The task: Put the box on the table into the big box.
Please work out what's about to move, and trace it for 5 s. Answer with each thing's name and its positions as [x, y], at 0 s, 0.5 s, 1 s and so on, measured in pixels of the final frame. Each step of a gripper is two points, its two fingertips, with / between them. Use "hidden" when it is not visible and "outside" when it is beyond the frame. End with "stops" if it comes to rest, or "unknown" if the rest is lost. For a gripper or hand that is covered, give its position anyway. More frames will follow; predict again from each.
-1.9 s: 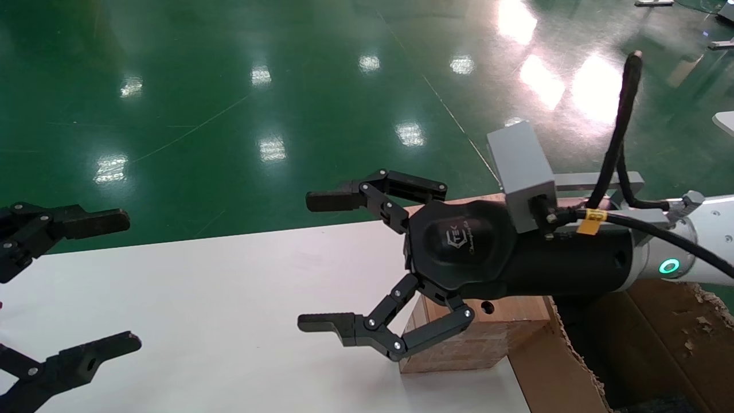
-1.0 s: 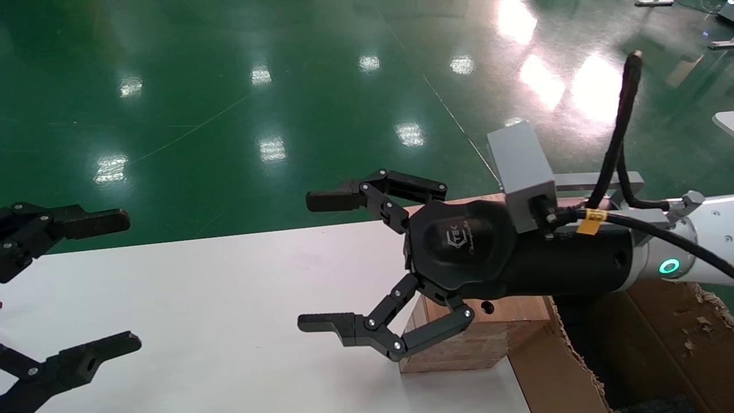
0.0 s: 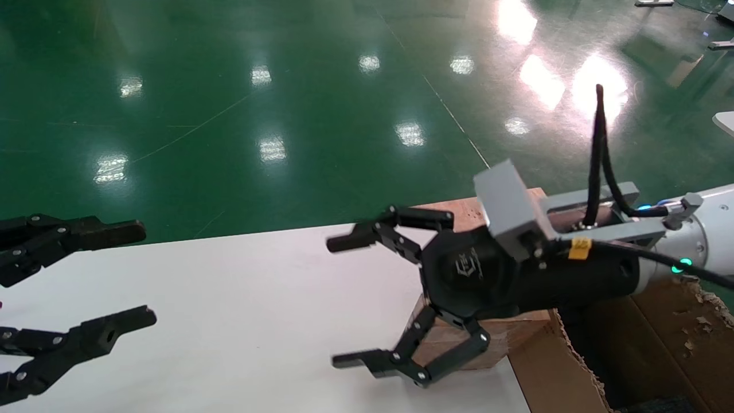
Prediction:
robot's left gripper: [70, 319]/[65, 237] [82, 292]/[79, 254] [84, 277]/[83, 267] [84, 275]/[83, 269] [84, 275]/[83, 269] [84, 275]/[83, 269] [84, 275]/[83, 269] [84, 274]/[83, 269] [83, 283]/[82, 261] [76, 308]/[71, 243] [62, 329]/[57, 231]
robot's right gripper: [342, 346]/[337, 257] [405, 307]/[402, 238] [432, 308]/[427, 246] [453, 321]/[445, 263] [472, 337]/[461, 279] [488, 351]/[474, 294] [501, 358]/[485, 302] [504, 355]/[488, 300] [501, 354]/[486, 303] [495, 347]/[485, 313] [490, 341]/[484, 319]

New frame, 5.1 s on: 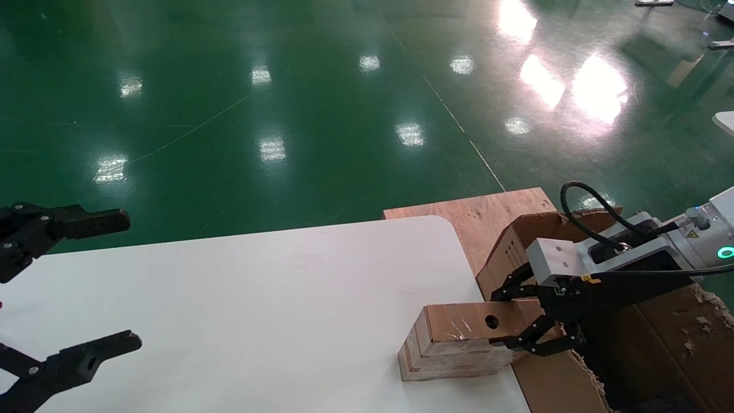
small taped cardboard box with a round hole: [473, 340] [451, 302] [550, 76] [668, 221] [694, 281] [691, 311] [684, 326] [679, 337] [677, 340] [674, 334] [672, 328]
robot's right gripper: [490, 339]/[484, 317] [470, 275]/[467, 252] [583, 122]/[592, 97] outside outside outside [729, 321]/outside outside [728, 335]/outside [721, 333]/outside [706, 325]/[723, 321]

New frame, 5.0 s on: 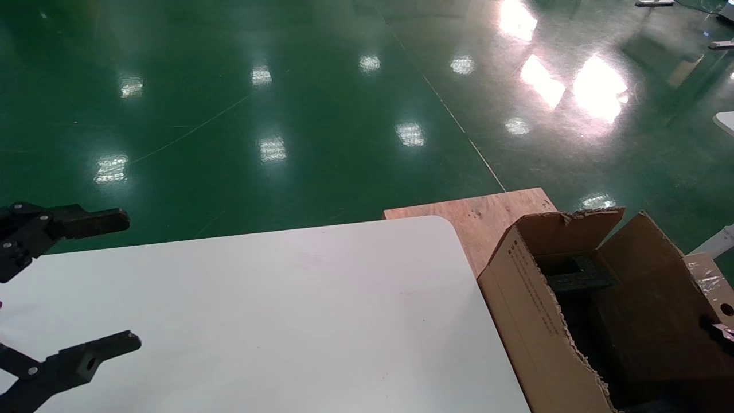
small taped cardboard box with a round hole: [672, 328] [665, 329] [662, 324] [658, 328] [653, 332] [634, 349] [619, 361] stops
robot's right gripper: [706, 325]/[723, 321] [689, 323]/[705, 319] [685, 318]/[701, 314] [674, 322]/[690, 318] [670, 327]/[685, 323] [669, 328]/[687, 324] [658, 322]/[688, 314] [594, 243]/[629, 219] [519, 172]/[553, 132] [505, 166]/[538, 123] [448, 167]/[471, 113]

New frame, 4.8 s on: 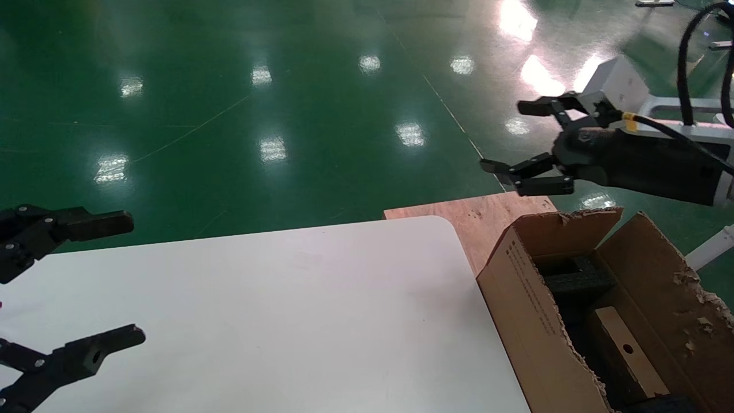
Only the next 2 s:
robot's left gripper: [59, 332]/[54, 229] [72, 314]/[67, 238] [82, 287]/[80, 257] [83, 281]/[82, 262] [80, 296]/[76, 250]
robot's right gripper: [478, 163]/[506, 115] [398, 184]/[415, 123] [323, 234]/[332, 158] [290, 293]/[296, 200] [304, 320]/[308, 222]

